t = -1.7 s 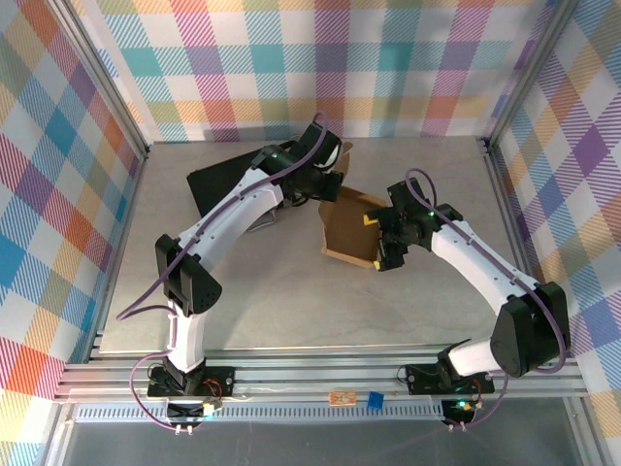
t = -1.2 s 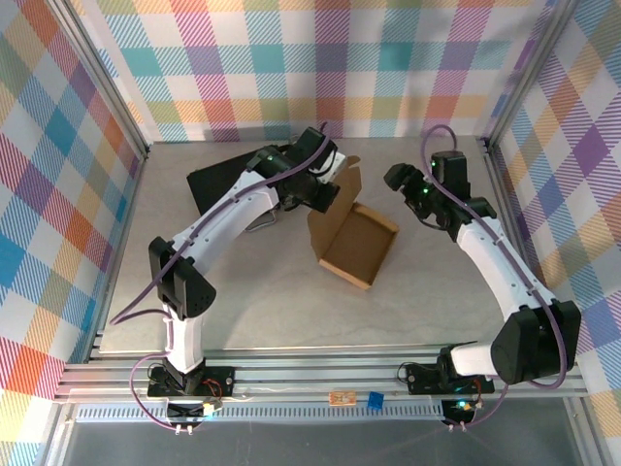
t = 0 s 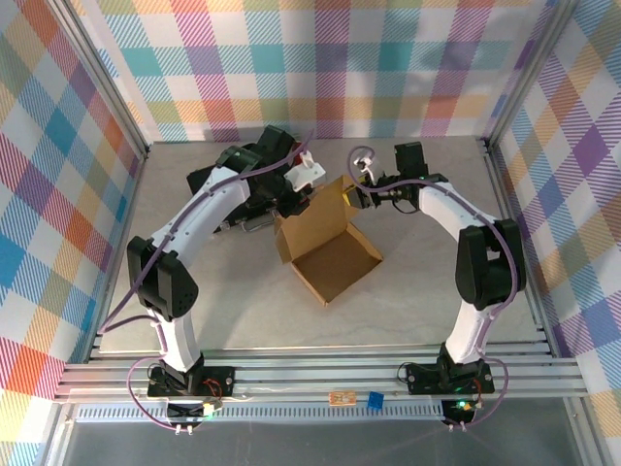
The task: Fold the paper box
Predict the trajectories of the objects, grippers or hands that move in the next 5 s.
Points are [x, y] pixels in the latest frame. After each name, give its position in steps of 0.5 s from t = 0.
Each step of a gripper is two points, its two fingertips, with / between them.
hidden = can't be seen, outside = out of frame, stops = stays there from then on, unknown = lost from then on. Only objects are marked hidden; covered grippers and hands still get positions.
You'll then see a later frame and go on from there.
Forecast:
brown cardboard box: [327, 241] [324, 235] [323, 232] [324, 231] [325, 226] [324, 224] [322, 228] [320, 231] [323, 230] [324, 227] [319, 221]
robot's left gripper: [304, 207]/[304, 207] [295, 186]/[307, 194] [250, 216]/[270, 220] [265, 217]/[281, 220] [273, 216]/[285, 218] [272, 222]/[286, 223] [265, 217]/[283, 218] [268, 217]/[282, 219] [283, 213]/[287, 214] [284, 210]/[284, 210] [285, 199]/[285, 199]
robot's right gripper: [343, 196]/[348, 190] [345, 196]/[345, 196] [353, 193]/[353, 193] [354, 193]/[354, 193] [355, 192]/[355, 192] [357, 197]/[357, 197] [358, 195]/[358, 195] [356, 198]/[356, 198] [355, 197]/[355, 197] [356, 200]/[356, 200] [351, 191]/[356, 191]

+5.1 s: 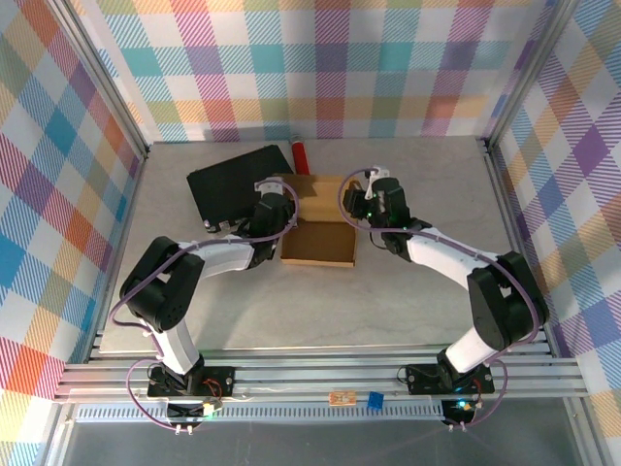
brown cardboard box: [318, 220] [326, 224] [331, 223] [336, 224] [335, 228] [335, 231] [335, 234] [335, 237] [335, 239] [335, 242] [334, 232]
robot's left gripper: [285, 200]/[285, 200] [292, 203]/[292, 203] [295, 206]/[295, 206] [298, 208]/[298, 208] [301, 208]/[301, 208] [303, 209]/[303, 209] [303, 209]/[304, 209] [295, 212]/[312, 206] [259, 191]/[268, 173] [289, 220]/[297, 201] [291, 219]/[299, 200]
robot's right gripper: [348, 193]/[358, 193] [353, 176]/[376, 182] [399, 158]/[407, 176] [377, 183]/[382, 200] [370, 192]/[375, 210] [366, 206]/[369, 220] [366, 214]/[366, 216] [365, 215]/[365, 215] [365, 215]/[365, 215] [362, 213]/[362, 213] [362, 200]/[362, 200]

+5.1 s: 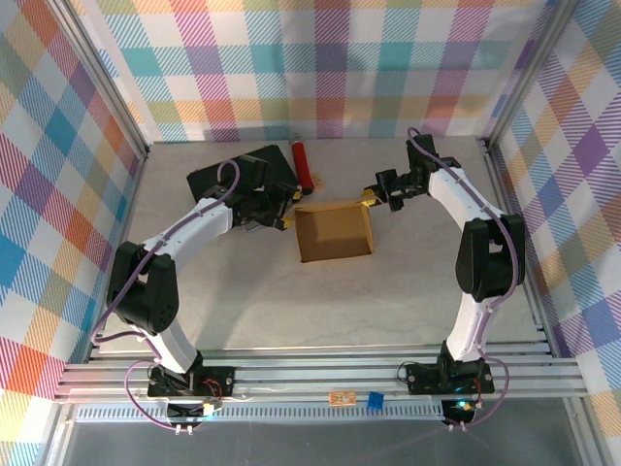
brown cardboard box: [334, 230] [335, 231] [339, 241] [343, 247] [346, 251] [345, 252] [342, 252] [339, 251] [335, 250] [330, 247] [326, 240]
robot's left gripper: [292, 218]/[299, 199] [299, 215]/[303, 204] [295, 231]/[300, 224] [303, 240]/[310, 231] [300, 253]/[311, 245] [302, 260]/[310, 254] [302, 254]/[305, 252] [296, 249]/[297, 249] [295, 248]/[295, 248] [294, 248]/[294, 248] [271, 235]/[282, 221]
robot's right gripper: [362, 200]/[362, 200] [363, 203]/[363, 203] [364, 215]/[364, 215] [367, 220]/[368, 222] [371, 223]/[379, 230] [372, 229]/[388, 240] [371, 235]/[386, 246] [361, 226]/[372, 239] [355, 236]/[368, 247] [350, 239]/[360, 250] [348, 236]/[353, 244]

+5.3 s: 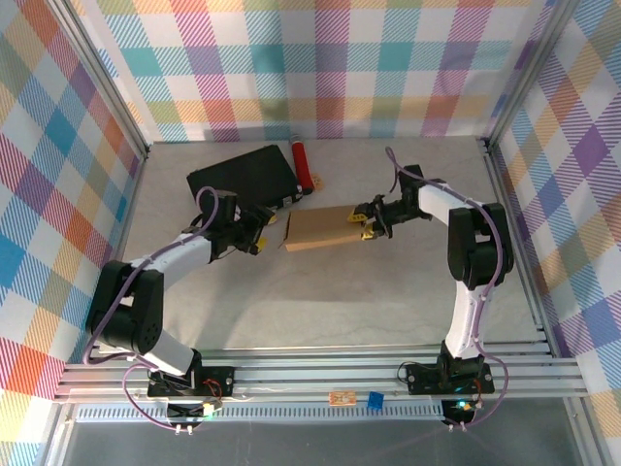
brown cardboard box: [325, 227] [323, 228] [324, 231] [325, 230] [320, 233] [311, 240] [303, 247] [300, 248] [298, 246] [296, 241] [295, 238]
robot's left gripper: [266, 239]/[274, 219] [279, 249]/[285, 218] [299, 241]/[298, 217] [299, 236]/[297, 221] [286, 253]/[285, 239] [269, 261]/[269, 247] stops
robot's right gripper: [349, 223]/[353, 232] [349, 222]/[353, 232] [350, 224]/[354, 234] [349, 221]/[357, 242] [359, 203]/[370, 221] [350, 243]/[357, 239] [347, 243]/[353, 237] [346, 237]/[346, 237] [341, 232]/[341, 232] [337, 226]/[337, 226] [335, 222]/[335, 222]

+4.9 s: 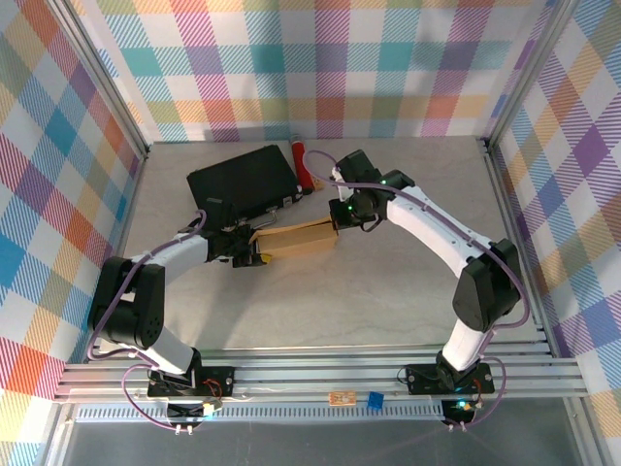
brown cardboard box: [295, 239] [296, 236] [300, 228] [300, 222] [297, 221] [295, 224] [299, 224] [309, 235] [318, 249] [321, 243] [325, 237]
robot's left gripper: [270, 257]/[269, 244] [270, 254]/[270, 240] [273, 243]/[271, 230] [274, 238]/[272, 225] [276, 236]/[273, 224] [279, 248]/[274, 227] [279, 240]/[276, 228] [288, 250]/[286, 237] [298, 262]/[297, 249] [304, 259]/[303, 246] [299, 264]/[298, 236]
robot's right gripper: [335, 221]/[335, 221] [335, 221]/[335, 221] [337, 218]/[337, 218] [338, 220]/[338, 220] [335, 208]/[335, 208] [332, 214]/[332, 214] [323, 221]/[341, 213] [372, 196]/[392, 211] [368, 224]/[376, 254] [355, 231]/[359, 258] [351, 234]/[353, 250]

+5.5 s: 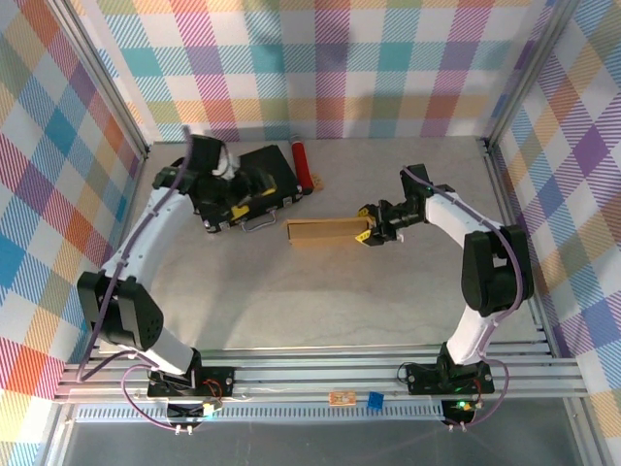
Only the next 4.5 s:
robot's left gripper: [248, 209]/[272, 191] [284, 205]/[307, 227] [297, 208]/[311, 239] [305, 218]/[313, 241] [305, 223]/[312, 240] [304, 224]/[311, 242] [303, 225]/[310, 242] [302, 224]/[309, 241] stops
robot's right gripper: [356, 224]/[358, 238] [357, 215]/[360, 229] [360, 215]/[362, 228] [361, 215]/[364, 229] [363, 209]/[367, 231] [398, 180]/[406, 202] [389, 216]/[397, 213] [375, 210]/[380, 206] [374, 205]/[374, 205] [370, 197]/[370, 197]

